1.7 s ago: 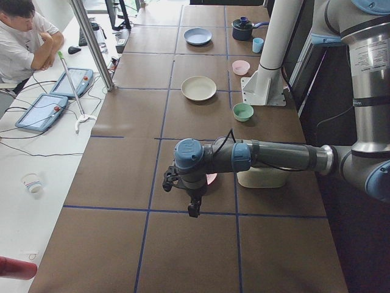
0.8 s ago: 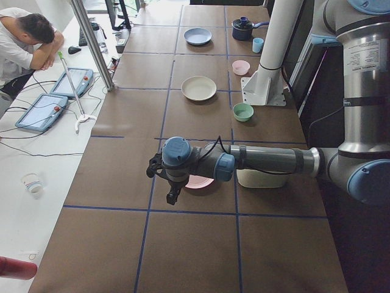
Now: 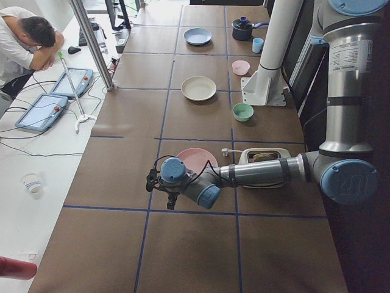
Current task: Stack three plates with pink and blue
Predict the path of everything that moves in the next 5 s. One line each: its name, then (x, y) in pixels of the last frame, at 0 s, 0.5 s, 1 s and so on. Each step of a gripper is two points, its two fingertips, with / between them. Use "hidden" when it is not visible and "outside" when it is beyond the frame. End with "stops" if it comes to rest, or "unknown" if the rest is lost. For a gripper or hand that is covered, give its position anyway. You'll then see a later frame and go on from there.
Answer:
pink plate: (196, 167) (196, 167) (196, 167) (196, 164) (196, 160) (196, 156) (190, 131) (184, 106) (187, 96) (194, 92) (199, 88)
robot's left gripper: (173, 205)/(177, 186) (181, 193)/(184, 176) (189, 195)/(191, 178) (193, 190)/(193, 185) (193, 189)/(194, 186) (195, 180)/(195, 179) (182, 145)/(182, 144) (184, 114)/(184, 114) (198, 99)/(198, 99) (200, 98)/(200, 97) (200, 102)/(200, 95)

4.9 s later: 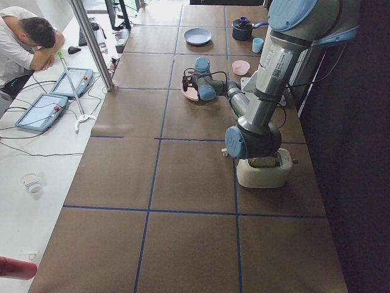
blue plate: (197, 36) (197, 36) (197, 36) (197, 36) (197, 36) (197, 36) (197, 37) (197, 37) (196, 37) (191, 38) (188, 44)
robot's left gripper: (200, 100)/(200, 95) (195, 109)/(196, 96) (185, 136)/(191, 122) (188, 179)/(196, 161) (207, 211)/(212, 188) (208, 215)/(212, 192) stops
robot's right gripper: (203, 4)/outside (202, 4)/outside (201, 4)/outside (201, 4)/outside (201, 8)/(200, 4) (199, 21)/(200, 18) (196, 30)/(197, 26) (197, 33)/(197, 30) (197, 32)/(197, 32) (193, 32)/(193, 31) (188, 47)/(188, 47)

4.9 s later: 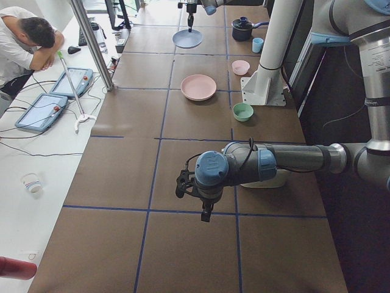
blue plate: (187, 38) (192, 61) (196, 82) (197, 84) stops
robot's left gripper: (207, 215)/(212, 192) (207, 215)/(212, 192) (207, 216)/(212, 192) (207, 216)/(211, 193) (204, 215)/(209, 192) (202, 217)/(205, 194) (199, 215)/(202, 193) stops
robot's right gripper: (188, 41)/(188, 41) (192, 61)/(192, 61) (199, 73)/(199, 73) (200, 75)/(201, 74) (191, 63)/(192, 59) (181, 37)/(181, 31) (191, 11)/(188, 5) (203, 3)/outside stops

